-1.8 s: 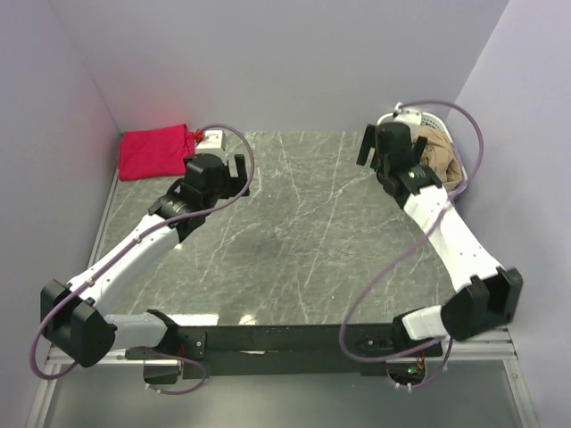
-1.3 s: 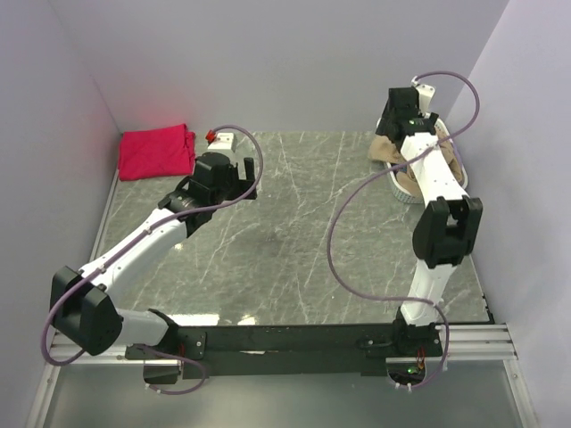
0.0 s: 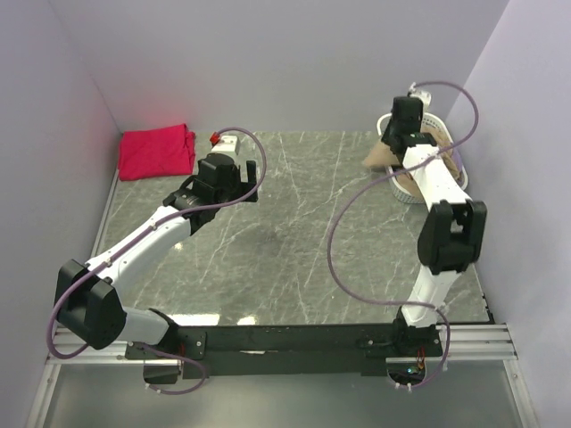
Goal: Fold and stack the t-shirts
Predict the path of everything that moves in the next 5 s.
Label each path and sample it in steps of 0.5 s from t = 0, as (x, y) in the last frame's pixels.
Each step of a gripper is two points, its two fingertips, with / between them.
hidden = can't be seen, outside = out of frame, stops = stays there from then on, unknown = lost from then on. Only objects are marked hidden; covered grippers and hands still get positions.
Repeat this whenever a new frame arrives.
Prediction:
tan t-shirt: (414, 161) (331, 155) (300, 204) (336, 228) (329, 208) (315, 189) (271, 201) (289, 249) (291, 248) stops
robot's left gripper: (224, 185)/(255, 187) (217, 183)/(248, 181) (188, 178)/(221, 170) (185, 180)/(219, 171) (198, 183)/(231, 177) (188, 183)/(221, 172) (178, 182)/(210, 167) (194, 186)/(226, 175) (192, 187)/(223, 174) (185, 191)/(216, 177) (185, 193)/(216, 179)
robot's right gripper: (392, 136)/(392, 136) (342, 101)/(342, 101) (338, 127)/(338, 127) (346, 142)/(346, 142) (381, 119)/(381, 119) (295, 117)/(295, 117) (326, 93)/(326, 93) (327, 181)/(350, 177) (303, 194)/(329, 184) (286, 259)/(301, 238) (269, 251)/(282, 229)

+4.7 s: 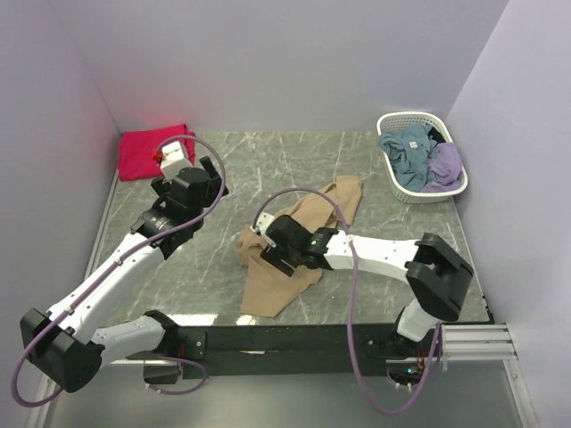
tan t-shirt: (294, 246) (294, 246) (294, 246) (293, 244) (286, 235) (279, 225) (274, 217) (283, 211) (320, 212) stops
robot's left gripper: (185, 191)/(216, 178) (183, 192)/(214, 178) (174, 193)/(204, 177) (174, 193)/(204, 177) (175, 193)/(204, 177) (177, 194)/(206, 179) (173, 194)/(202, 178) (174, 193)/(202, 177) (208, 188)/(236, 179) (236, 219)/(262, 215) (224, 220)/(252, 227)
robot's right gripper: (284, 262)/(298, 241) (262, 247)/(276, 225) (257, 250)/(269, 228) (258, 248)/(270, 228) (268, 228)/(268, 228) (272, 197)/(272, 197) (258, 142)/(258, 142) (346, 101)/(346, 101) (380, 123)/(380, 123) (372, 128)/(372, 128) (364, 133)/(364, 133)

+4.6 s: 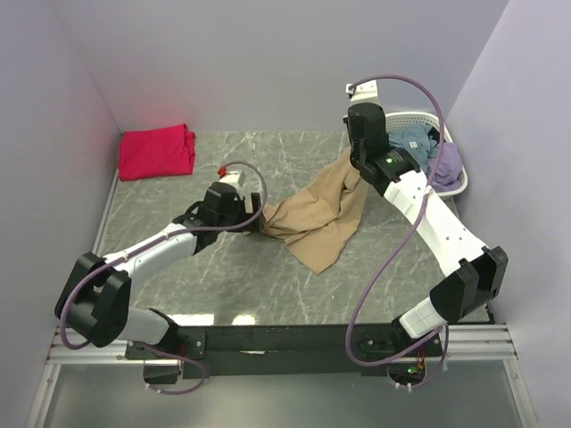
tan t-shirt: (319, 212) (319, 212) (322, 214) (323, 214) (323, 214) (317, 210) (312, 191) (308, 189) (295, 216) (300, 249) (291, 234)
robot's left gripper: (237, 220)/(264, 220) (227, 219)/(255, 229) (239, 223)/(264, 237) (239, 218)/(260, 229) (249, 222)/(249, 222) (249, 189)/(249, 189) (221, 145)/(221, 145) (173, 136)/(173, 136) (126, 140)/(126, 140) (208, 178)/(208, 178) (213, 172)/(213, 172)
robot's right gripper: (370, 130)/(370, 130) (363, 133)/(363, 133) (359, 135)/(359, 135) (359, 135)/(359, 135) (358, 136)/(358, 136) (364, 134)/(364, 134) (395, 127)/(395, 127) (440, 132)/(440, 132) (471, 133)/(471, 133) (363, 143)/(363, 143) (351, 147)/(351, 147)

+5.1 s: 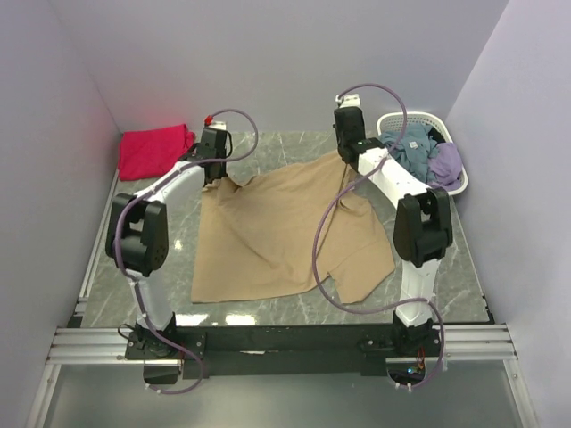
tan t-shirt: (289, 230) (287, 209) (289, 210) (289, 210) (289, 210) (288, 212) (287, 215) (286, 225) (285, 228) stops
robot's left gripper: (214, 171)/(214, 171) (195, 160)/(202, 159) (191, 156)/(217, 154) (222, 223)/(247, 219) (225, 238)/(250, 233) (217, 239)/(242, 234) (201, 247)/(228, 241) (178, 244)/(206, 235) (203, 225)/(231, 216) (210, 255)/(237, 245) (196, 254)/(224, 244)
robot's right gripper: (354, 142)/(354, 142) (355, 123)/(359, 123) (364, 125)/(374, 125) (351, 194)/(374, 196) (345, 218)/(366, 221) (342, 229)/(363, 233) (330, 256)/(355, 257) (311, 277)/(337, 277) (324, 273)/(353, 277) (327, 255)/(357, 259) (331, 264)/(361, 268)

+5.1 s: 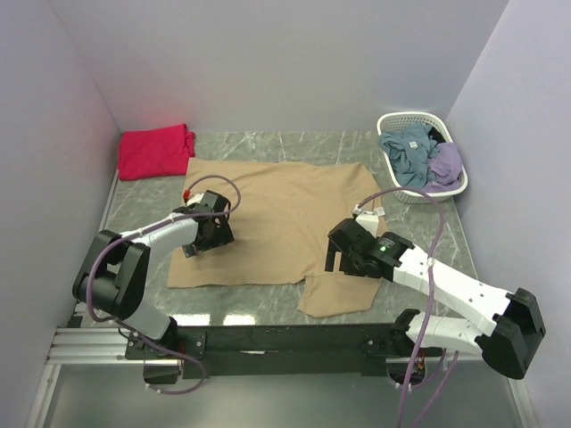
robot's left gripper: (195, 253)/(223, 243) (188, 254)/(216, 242) (207, 231)/(235, 222) (218, 229)/(246, 222) (241, 256)/(267, 254) (257, 289)/(283, 296) (262, 286)/(289, 294) (261, 283)/(288, 291) (261, 282)/(288, 290) (258, 279)/(286, 287) (248, 250)/(278, 255)
robot's right gripper: (332, 265)/(362, 269) (346, 253)/(376, 262) (356, 222)/(385, 233) (349, 223)/(377, 234) (342, 268)/(368, 278) (338, 300)/(365, 310) (339, 302)/(365, 313) (348, 301)/(355, 304) (341, 270)/(345, 272) (339, 262)/(355, 265) (356, 237)/(378, 245)

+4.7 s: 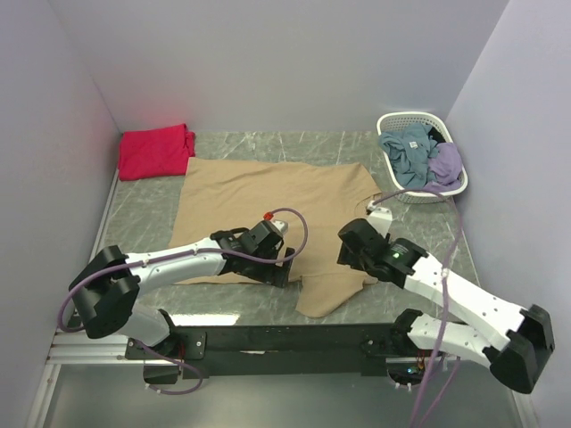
tan t-shirt: (280, 228) (280, 229) (280, 229) (280, 229) (280, 235) (280, 241) (279, 246) stops
robot's left gripper: (258, 276)/(286, 284) (231, 216)/(261, 215) (222, 199)/(250, 195) (220, 217)/(247, 213) (217, 226)/(243, 219) (209, 248)/(236, 239) (215, 191)/(244, 184) (229, 192)/(255, 188) (232, 194)/(258, 191) stops
robot's right gripper: (344, 254)/(364, 258) (354, 208)/(376, 217) (339, 177)/(358, 184) (330, 197)/(347, 202) (332, 215)/(349, 220) (331, 232)/(350, 236) (344, 166)/(366, 173) (357, 179)/(375, 186) (350, 180)/(368, 187) (344, 184)/(360, 189) (349, 188)/(349, 188)

